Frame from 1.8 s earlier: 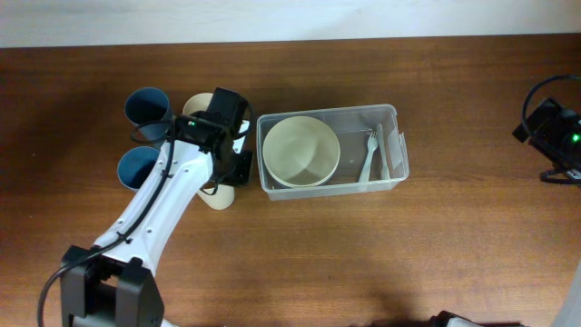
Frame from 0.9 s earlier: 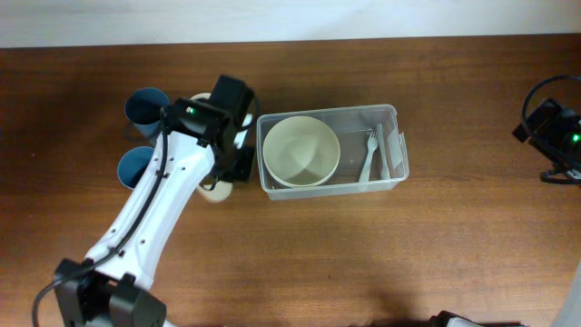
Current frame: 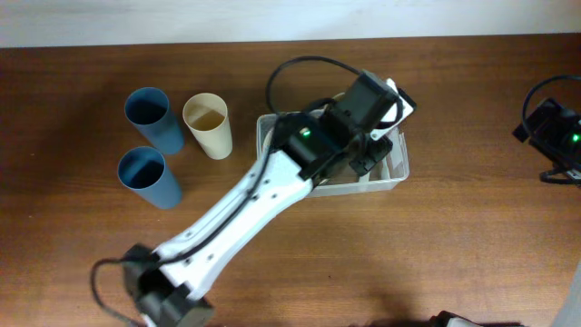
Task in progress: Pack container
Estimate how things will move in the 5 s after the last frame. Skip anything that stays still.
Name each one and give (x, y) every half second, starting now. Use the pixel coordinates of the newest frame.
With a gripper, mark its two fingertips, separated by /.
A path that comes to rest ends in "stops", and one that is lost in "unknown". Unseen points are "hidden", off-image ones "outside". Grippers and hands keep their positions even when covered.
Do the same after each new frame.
robot's left gripper: (370, 136)/(371, 136) (372, 143)/(372, 143) (380, 124)/(380, 124) (369, 115)/(371, 116) (366, 128)/(367, 130) (363, 136)/(368, 141) (364, 125)/(377, 140) (374, 125)/(389, 143) (378, 129)/(387, 139) (378, 137)/(378, 137) (367, 139)/(368, 139)

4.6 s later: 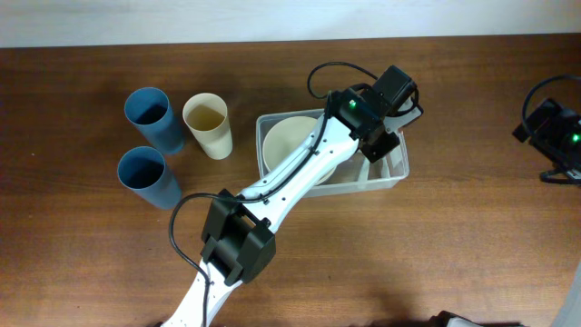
robot's left gripper: (376, 137)/(376, 138) (367, 138)/(367, 138) (369, 133)/(369, 134) (365, 138)/(366, 139) (363, 132)/(371, 142) (366, 138)/(366, 138) (361, 143)/(361, 144) (362, 127)/(374, 145) (363, 105)/(384, 134) (330, 96)/(361, 126) (205, 77)/(256, 87)

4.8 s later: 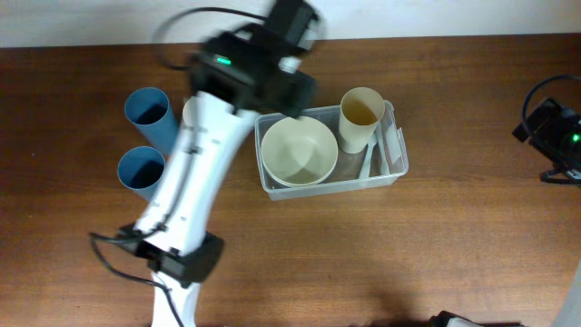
cream cup: (209, 125) (209, 125) (209, 125) (212, 126) (218, 108) hidden hidden hidden hidden hidden hidden
robot's left gripper: (244, 74)/(294, 96) (200, 94)/(243, 98) (216, 113)/(247, 117) (233, 125)/(234, 126) (237, 122)/(238, 122) (253, 94)/(254, 94) (319, 84)/(320, 84) (367, 85)/(367, 85) (372, 101)/(373, 102) (372, 107)/(372, 108) (371, 109)/(374, 112)

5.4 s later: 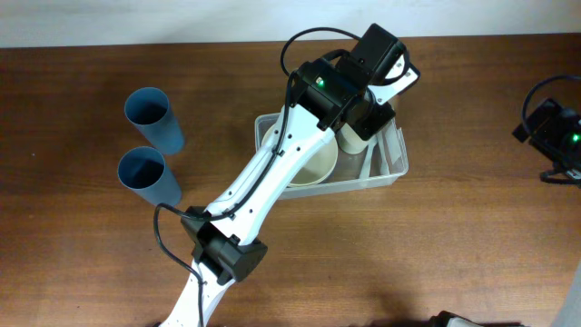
blue cup: (149, 177) (149, 177) (149, 177) (149, 177) (150, 178) (152, 178) (156, 178) (165, 175) (203, 145) (268, 87) hidden
robot's left gripper: (369, 106)/(377, 115) (336, 103)/(361, 130) (214, 79)/(253, 90) (181, 97)/(223, 102) (145, 155)/(191, 151) (142, 162)/(186, 156) (160, 180)/(194, 175) (183, 183)/(183, 183) (216, 139)/(216, 139) (294, 87)/(294, 87) (359, 91)/(359, 91)

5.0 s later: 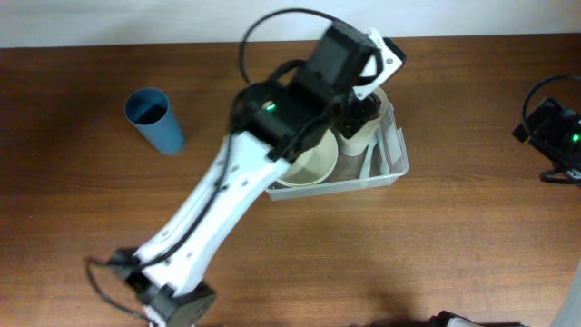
robot's left gripper: (359, 91)/(359, 91) (364, 99)/(364, 99) (364, 106)/(365, 106) (360, 112)/(361, 113) (355, 105)/(367, 118) (317, 86)/(346, 115) (165, 75)/(213, 84) (151, 99)/(191, 98) (175, 116)/(190, 115) (183, 116)/(183, 116) (198, 90)/(198, 90)

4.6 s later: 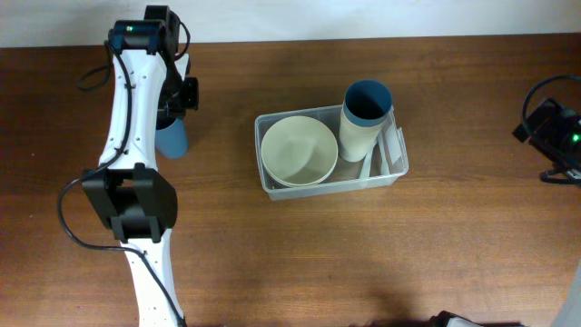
blue cup: (165, 126) hidden hidden hidden hidden hidden hidden (368, 101) stops
robot's left gripper: (183, 117)/(183, 117) (207, 85)/(207, 85) (304, 91)/(304, 91) (353, 108)/(353, 108) (368, 108)/(368, 108) (355, 83)/(384, 131) (361, 91)/(379, 121) (285, 66)/(322, 93) (106, 74)/(169, 72) (107, 91)/(167, 86) (107, 91)/(167, 86)

